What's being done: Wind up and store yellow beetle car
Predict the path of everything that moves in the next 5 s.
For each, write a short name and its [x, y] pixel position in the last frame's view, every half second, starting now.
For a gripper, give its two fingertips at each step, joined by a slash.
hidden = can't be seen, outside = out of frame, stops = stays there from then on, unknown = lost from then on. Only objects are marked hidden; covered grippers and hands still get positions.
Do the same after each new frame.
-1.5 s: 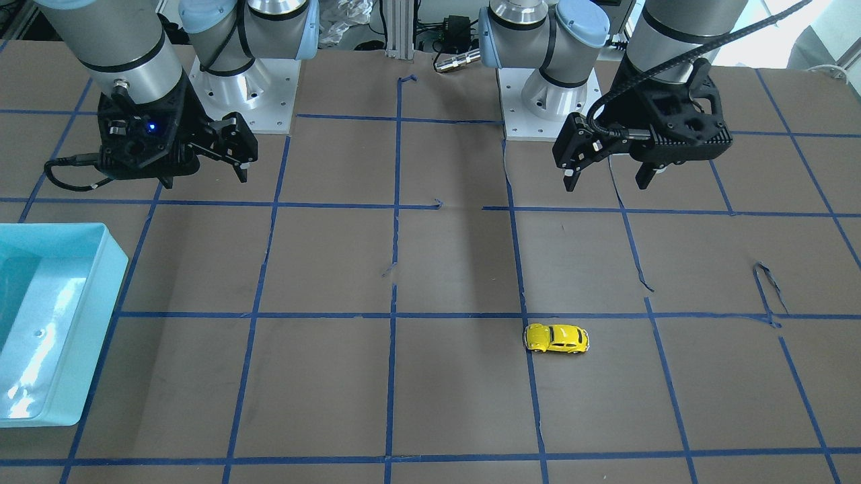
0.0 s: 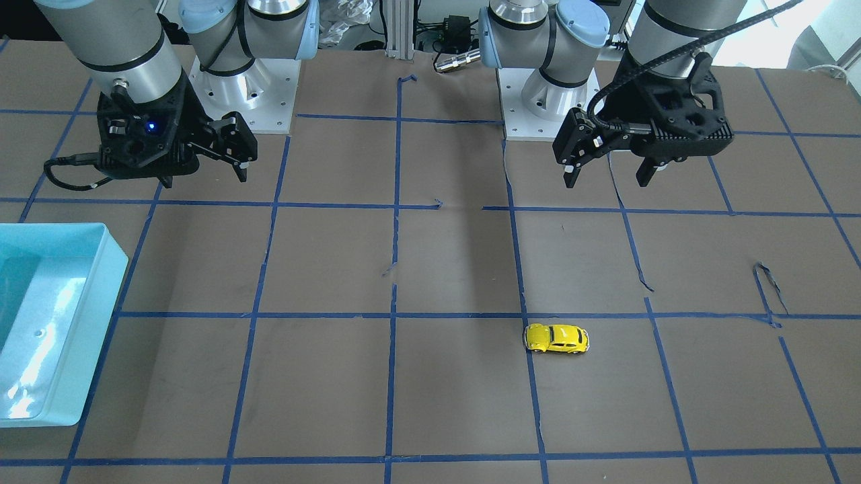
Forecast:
robot's left gripper: [636, 182]/[569, 184] [633, 182]/[567, 183] [636, 182]/[570, 184] [636, 183]/[571, 185] [636, 186]/[570, 185] [624, 218]/[563, 197] [601, 270]/[562, 227] [575, 315]/[559, 266] [567, 338]/[558, 291] [566, 353]/[557, 309] [564, 353]/[554, 310]

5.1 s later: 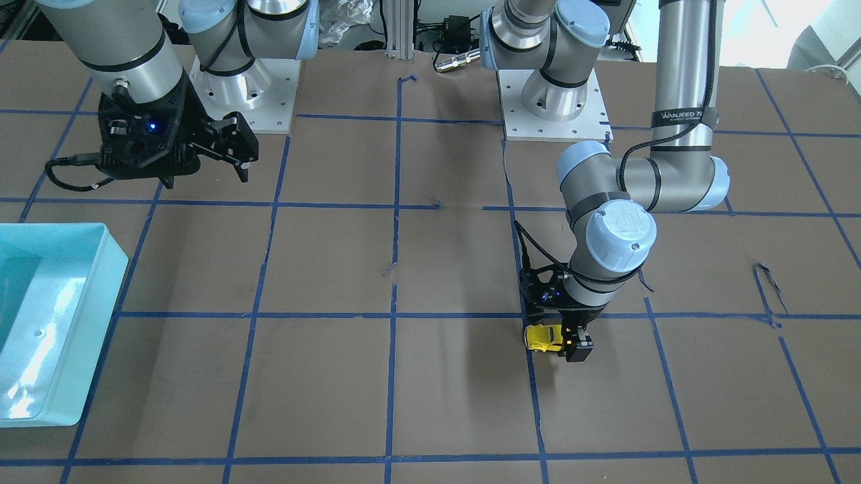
yellow beetle toy car: [557, 339] [557, 338] [556, 337] [556, 336] [562, 337] [570, 337] [588, 337] [605, 336] [618, 337] [627, 337] [635, 336]
robot's left gripper: [567, 354]/[556, 312] [570, 355]/[558, 317] [562, 354]/[552, 317] [559, 350]/[551, 321] [562, 348]/[557, 326] [570, 348]/[566, 326] [583, 348]/[578, 326] [604, 349]/[599, 327] [619, 349]/[614, 327] [631, 349]/[626, 327] [640, 349]/[635, 327]

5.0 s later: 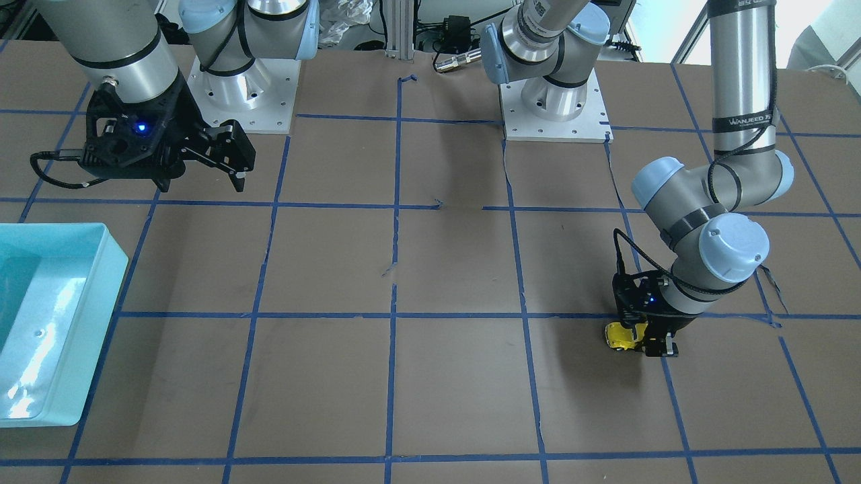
yellow beetle toy car: [636, 336] [621, 334] [606, 332] [595, 331] [595, 331] [595, 330] [596, 329] [597, 328] [613, 327] [632, 326] [639, 325]
robot's left gripper: [639, 349]/[634, 327] [647, 349]/[641, 326] [654, 359]/[642, 314] [653, 358]/[641, 313] [620, 357]/[606, 313] [593, 352]/[582, 308] [597, 346]/[588, 307] [598, 341]/[592, 317] [615, 340]/[610, 318] [634, 339]/[629, 318] [649, 338]/[643, 316]

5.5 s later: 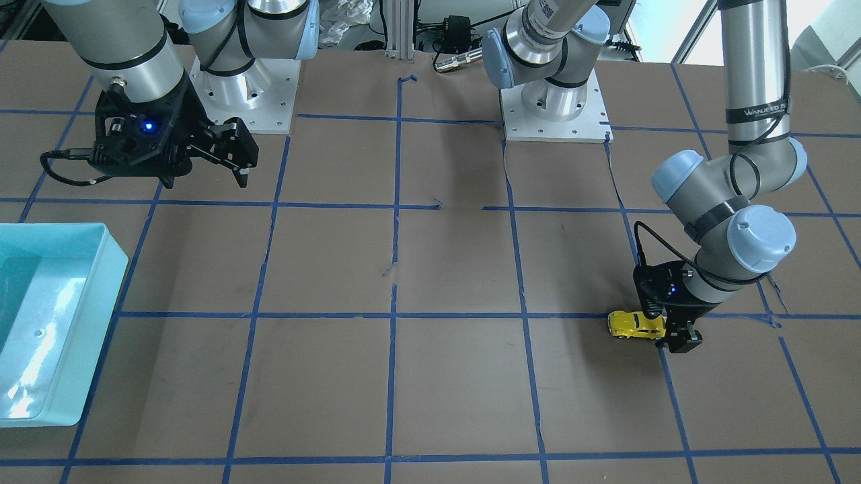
yellow beetle toy car: [639, 325] [555, 319] [471, 313] [411, 309] [372, 307] [334, 304] [324, 304] stops
robot's left gripper: [657, 341]/[647, 309] [662, 346]/[648, 302] [664, 348]/[648, 304] [638, 340]/[611, 292] [596, 312]/[548, 268] [593, 273]/[527, 254] [620, 216]/[549, 209] [623, 195]/[552, 190] [634, 192]/[563, 188] stops
robot's right gripper: [241, 181]/[174, 182] [241, 181]/[174, 182] [241, 181]/[174, 182] [241, 181]/[174, 182] [239, 182]/[171, 184] [249, 197]/[183, 215] [266, 228]/[219, 268] [320, 261]/[291, 303] [329, 271]/[306, 312] [331, 278]/[310, 318] [331, 283]/[313, 317]

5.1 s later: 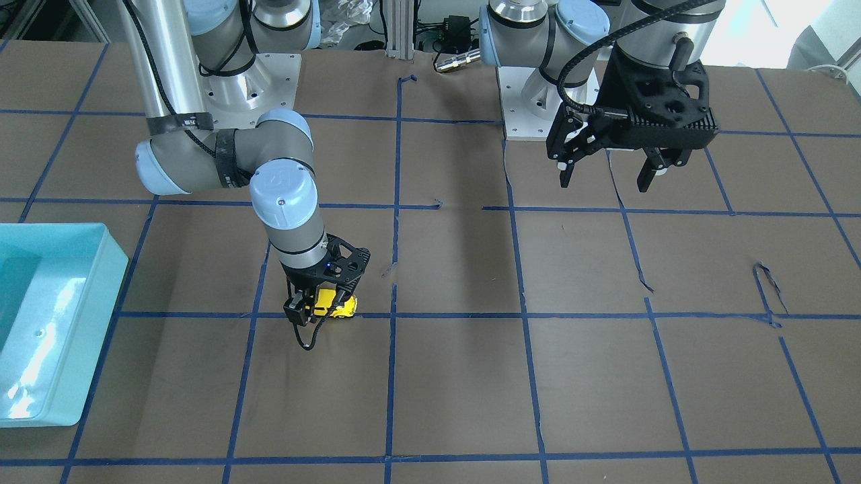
yellow beetle toy car: [324, 304] [307, 313] [201, 309] [103, 308] [63, 317] [23, 326] [9, 337] [21, 351] [27, 358] stops
robot's right gripper: [329, 288]/[315, 315] [316, 298]/[304, 318] [203, 291]/[183, 316] [44, 280]/[21, 307] outside outside outside [16, 342]/[1, 368] outside outside [27, 191]/outside

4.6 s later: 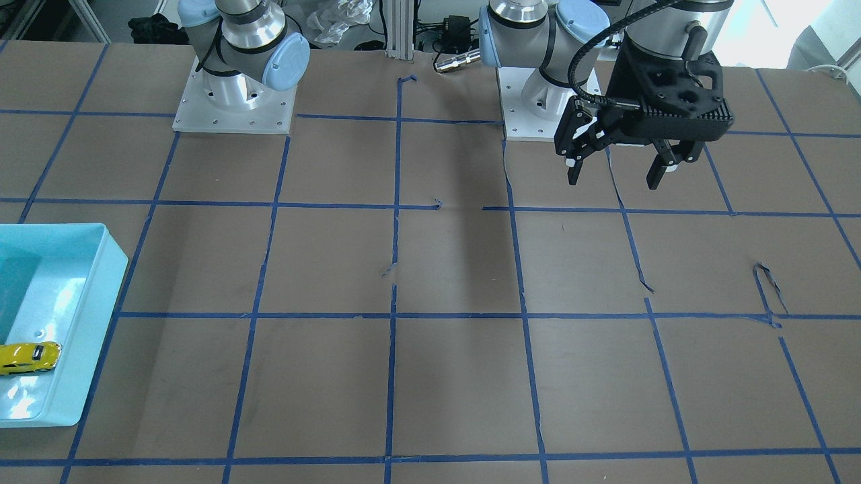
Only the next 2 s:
robot's right gripper: outside [37, 191]/outside [165, 187]/[94, 186] [209, 174]/[141, 170] [230, 169]/[162, 165]

